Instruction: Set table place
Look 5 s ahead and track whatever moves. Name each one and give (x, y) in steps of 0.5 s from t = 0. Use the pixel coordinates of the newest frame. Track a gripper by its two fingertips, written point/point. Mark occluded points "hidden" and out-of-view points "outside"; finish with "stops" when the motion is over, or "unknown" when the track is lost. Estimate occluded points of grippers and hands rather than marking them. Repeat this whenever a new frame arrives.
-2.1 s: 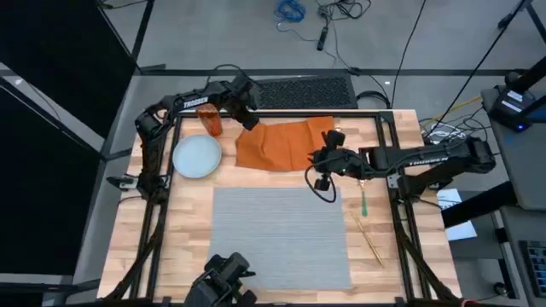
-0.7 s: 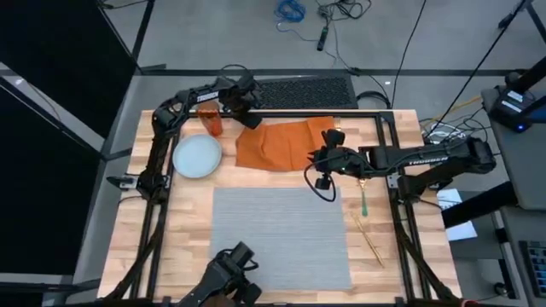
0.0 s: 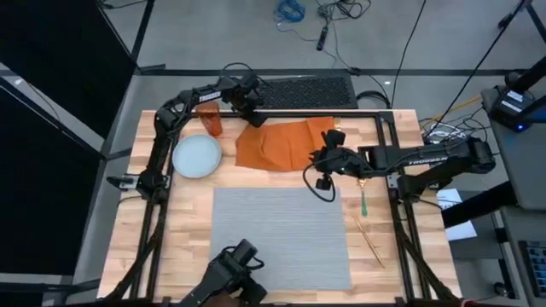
left gripper: (258, 127)/(261, 123) (255, 129)/(257, 126) (254, 134)/(257, 131) (254, 130)/(256, 128) (250, 127)/(253, 125) (247, 126)/(249, 124) (244, 130)/(247, 128) (243, 135)/(246, 133) (243, 138)/(246, 136) stops
right gripper: (308, 153)/(308, 159) (308, 153)/(308, 159) (309, 138)/(310, 145) (311, 128)/(313, 135) (317, 122)/(320, 129) (324, 118)/(326, 124) stops

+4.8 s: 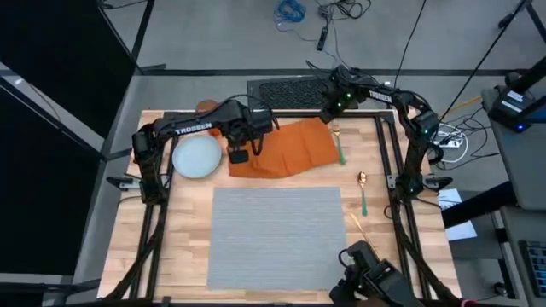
orange cloth napkin: (283, 150) (283, 150) (283, 150) (282, 151) (281, 150) (280, 144) (280, 135) (282, 130) (285, 138) (289, 154) (292, 161)
left gripper: (243, 139)/(246, 137) (243, 141)/(246, 139) (243, 141)/(246, 139) (243, 141)/(246, 139) (242, 140)/(245, 138) (240, 136)/(242, 135) (235, 131)/(238, 129) (231, 127)/(233, 125) (229, 133)/(229, 131) (227, 147)/(226, 144) (234, 151)/(232, 148)
right gripper: (320, 117)/(327, 122) (322, 118)/(328, 122) (318, 118)/(323, 122) (312, 118)/(315, 121) (309, 115)/(311, 118) (311, 107)/(313, 110) (317, 101)/(319, 104) (326, 102)/(328, 105) (335, 114)/(336, 117) (343, 133)/(344, 136) (345, 142)/(346, 145)

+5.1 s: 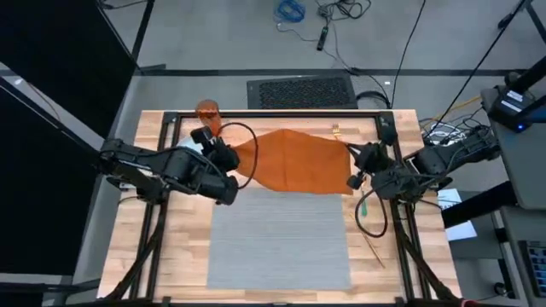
orange cloth napkin: (293, 162) (294, 151) (295, 139) (281, 145) (267, 151) (258, 156) stops
left gripper: (235, 151)/(234, 148) (228, 141)/(226, 138) (220, 130)/(218, 128) (222, 141)/(220, 139) (223, 152)/(222, 150) (224, 159)/(222, 157) (223, 162)/(221, 159) stops
right gripper: (345, 143)/(346, 146) (356, 134)/(357, 137) (368, 125)/(368, 129) (351, 136)/(349, 141) (334, 147)/(330, 154) (317, 155)/(313, 163) (303, 158)/(299, 167) (288, 161)/(285, 171) (276, 164)/(273, 175) (267, 161)/(264, 172) (265, 158)/(263, 167)

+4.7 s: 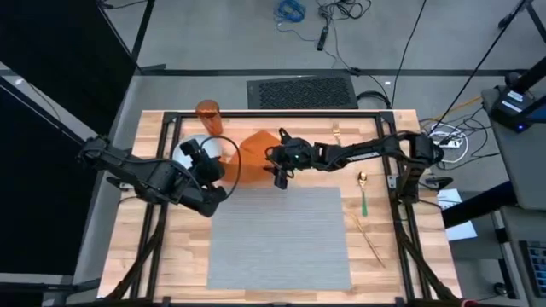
orange cloth napkin: (258, 159) (257, 158) (256, 158) (261, 155) (271, 149) (283, 141) (297, 143) (301, 143) (306, 156) (305, 157) (302, 155)
left gripper: (222, 165)/(220, 162) (224, 167)/(221, 161) (225, 169)/(222, 160) (239, 177)/(235, 166) (262, 188)/(259, 177) (282, 195)/(280, 182) (286, 194)/(283, 181) (284, 190)/(279, 176) (282, 177)/(276, 163) (284, 173)/(278, 159) (285, 163)/(278, 151)
right gripper: (265, 159)/(263, 169) (265, 158)/(263, 165) (264, 156)/(263, 161) (268, 142)/(268, 146) (277, 122)/(277, 125) (287, 118)/(287, 121) (298, 115)/(299, 119) (308, 116)/(309, 120) (310, 128)/(315, 135) (312, 127)/(318, 136) (306, 128)/(312, 136)

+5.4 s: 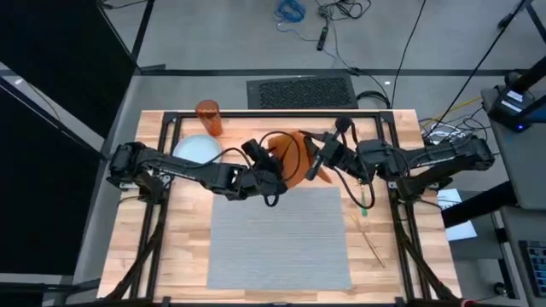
orange cloth napkin: (294, 158) (296, 158) (293, 160) (291, 163) (287, 171) (280, 170) (273, 186) (265, 201) (257, 208) (250, 216) (243, 222)
left gripper: (284, 156)/(276, 147) (286, 157)/(278, 151) (282, 159)/(278, 155) (277, 161)/(275, 157) (264, 157)/(262, 155) (253, 158)/(251, 156) (249, 172)/(246, 169) (243, 187)/(241, 185) (235, 196)/(232, 194) (226, 204)/(224, 203) (219, 211)/(216, 210)
right gripper: (299, 130)/(305, 138) (296, 132)/(302, 140) (295, 137)/(300, 145) (294, 142)/(299, 150) (298, 147)/(302, 153) (307, 154)/(310, 159) (316, 170)/(317, 173) (318, 180)/(319, 183) (317, 187)/(318, 189) (315, 194)/(316, 196) (312, 200)/(313, 203)

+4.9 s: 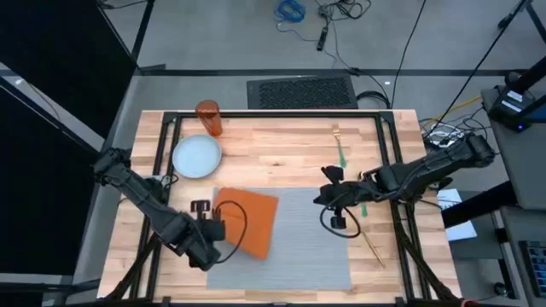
left gripper: (219, 211)/(217, 210) (216, 213)/(212, 212) (213, 216)/(208, 216) (211, 219)/(205, 222) (218, 223)/(210, 225) (228, 228)/(218, 228) (234, 231)/(224, 229) (234, 231)/(224, 229) (236, 226)/(228, 224) (244, 223)/(235, 222) (249, 222)/(240, 221)
right gripper: (313, 200)/(314, 202) (310, 200)/(310, 206) (301, 214)/(301, 221) (290, 231)/(290, 240) (285, 238)/(285, 246) (281, 241)/(282, 248) (279, 240)/(281, 247) (278, 245)/(280, 252) (267, 247)/(270, 255) (259, 245)/(262, 253) (256, 241)/(260, 250)

